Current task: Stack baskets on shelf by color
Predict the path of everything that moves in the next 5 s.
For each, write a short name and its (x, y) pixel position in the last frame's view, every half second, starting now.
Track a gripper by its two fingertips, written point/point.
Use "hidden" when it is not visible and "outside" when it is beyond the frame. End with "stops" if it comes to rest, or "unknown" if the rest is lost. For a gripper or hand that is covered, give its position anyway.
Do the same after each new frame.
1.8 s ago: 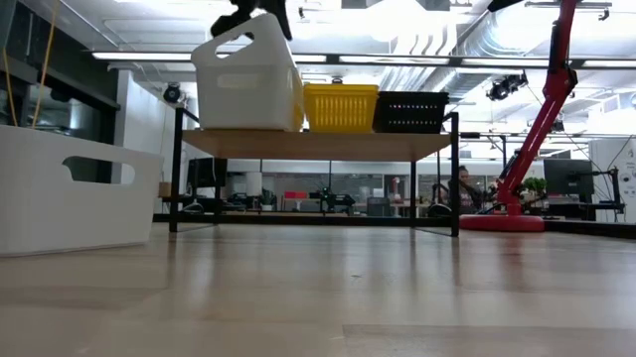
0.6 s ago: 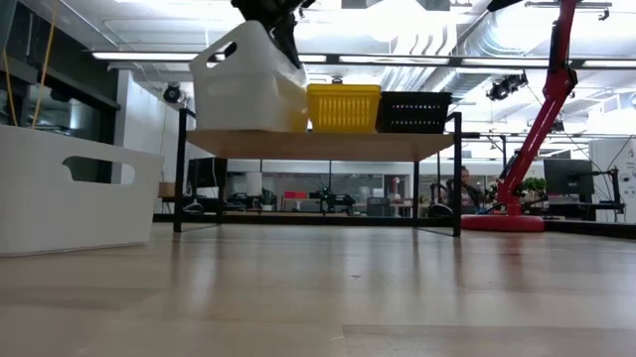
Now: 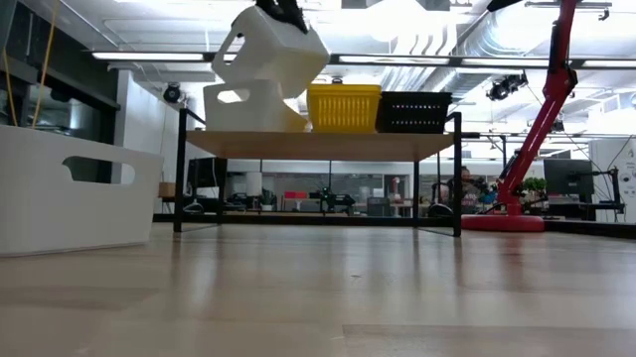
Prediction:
white plastic basket: (270, 53) (263, 30) (260, 49) (257, 66) (253, 76) (249, 86) (245, 97) stops
robot's left gripper: (306, 36)/(306, 36) (297, 7)/(297, 7) (291, 34)/(291, 34) (300, 54)/(300, 54) (300, 54)/(300, 54) (299, 86)/(299, 86) (291, 71)/(298, 71) (286, 32)/(301, 29) outside (270, 30)/(277, 24) (278, 60)/(278, 62)

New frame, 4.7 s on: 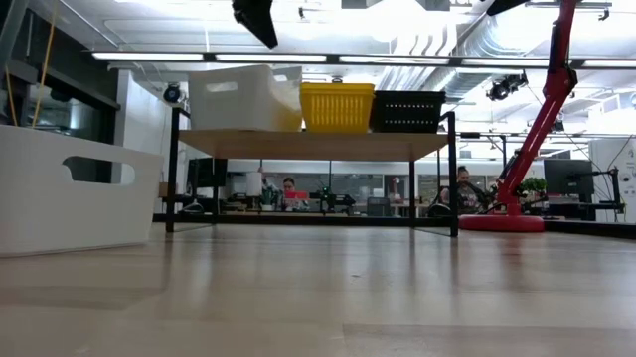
white plastic basket: (245, 97) (245, 97) (245, 97) (250, 91) (256, 83) (247, 73) (238, 66) (230, 74) (229, 81) (236, 87) (236, 89)
white plastic basket: (246, 104) (246, 104) (246, 104) (250, 104) (253, 103) (246, 101) (239, 99) stops
robot's left gripper: (273, 46)/(276, 44) (278, 73)/(276, 76) (281, 90)/(280, 92) (282, 83)/(281, 83) (282, 62)/(282, 62) (267, 59)/(267, 59) (272, 54)/(272, 54) (263, 86)/(263, 86) (267, 100)/(267, 100) (268, 95)/(266, 95) (279, 22)/(284, 15)

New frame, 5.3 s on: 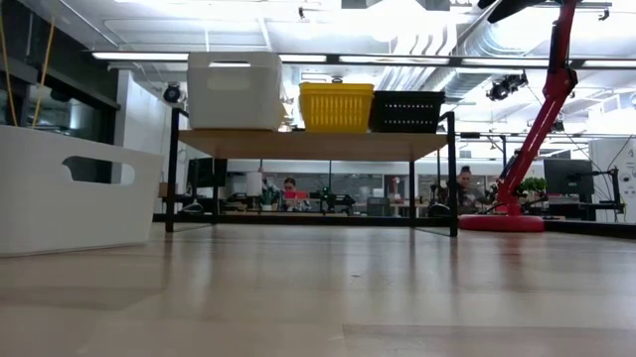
white plastic basket: (74, 192) (74, 192) (74, 192) (74, 192) (74, 192) hidden hidden hidden (234, 8) (234, 28) (243, 32)
robot's left gripper: outside outside outside outside outside outside outside outside outside (271, 8)/(271, 8) (282, 5)/(282, 5)
robot's right gripper: (480, 9)/(489, 21) (481, 9)/(489, 21) (483, 10)/(492, 23) (492, 20)/(499, 30) stops

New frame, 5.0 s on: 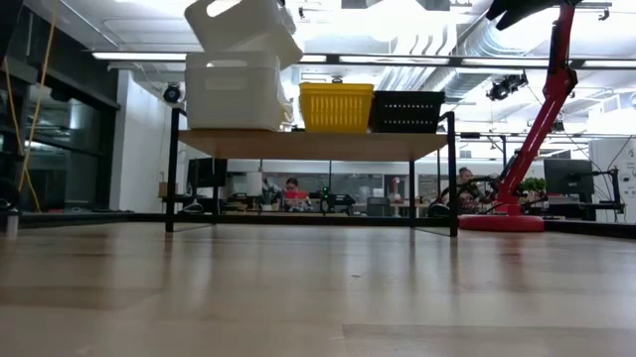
white plastic basket: (243, 32) (237, 42) (232, 52) (233, 54) (234, 56) (234, 56) (234, 56) (234, 57) (235, 70) (236, 75) (236, 75)
robot's left gripper: (282, 5)/(282, 5) (278, 20)/(278, 20) (276, 42)/(276, 42) (273, 43)/(278, 43) (271, 30)/(288, 28) (281, 7)/(283, 7) (281, 27)/(282, 27) (293, 44)/(293, 44) (293, 53)/(293, 53) (307, 35)/(307, 35) outside

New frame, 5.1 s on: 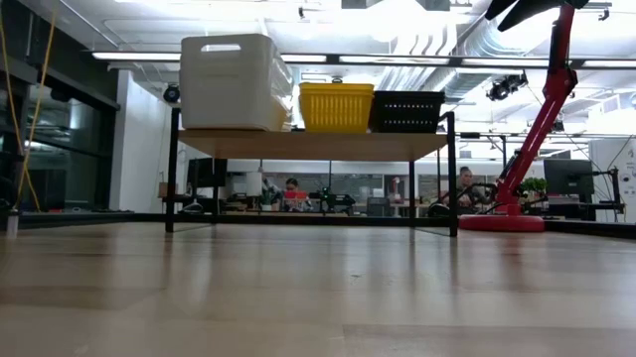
white plastic basket: (234, 88) (234, 88) (234, 88) (234, 88) (241, 90) (248, 91) stops
white plastic basket: (235, 98) (235, 98) (235, 98) (235, 98) (242, 100) (247, 101) stops
white plastic basket: (236, 75) (236, 75) (236, 75) (236, 75) (242, 78) (248, 80) stops
robot's left gripper: outside outside outside (203, 51)/(203, 51) (242, 78)/(242, 78) (267, 70)/(267, 70) outside outside outside (155, 35)/(155, 35) (159, 75)/(159, 75)
robot's right gripper: (487, 20)/(499, 30) (487, 19)/(499, 29) (486, 19)/(498, 29) (486, 19)/(498, 29) (482, 22)/(495, 32) (478, 28)/(491, 37) (481, 19)/(491, 30) (471, 1)/(477, 14) (478, 0)/(485, 17) outside outside

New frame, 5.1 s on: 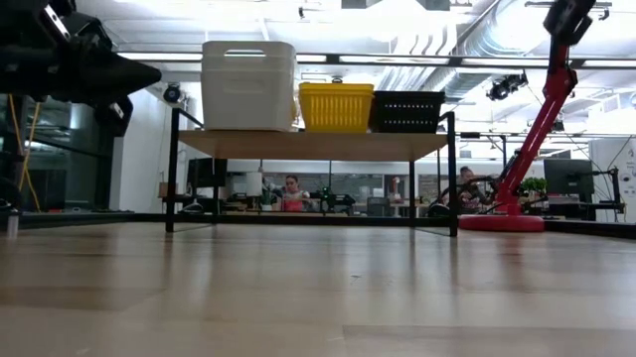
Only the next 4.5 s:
robot's right gripper: outside (537, 18)/(537, 18) (515, 48)/(515, 48) (504, 90)/(504, 90) stops

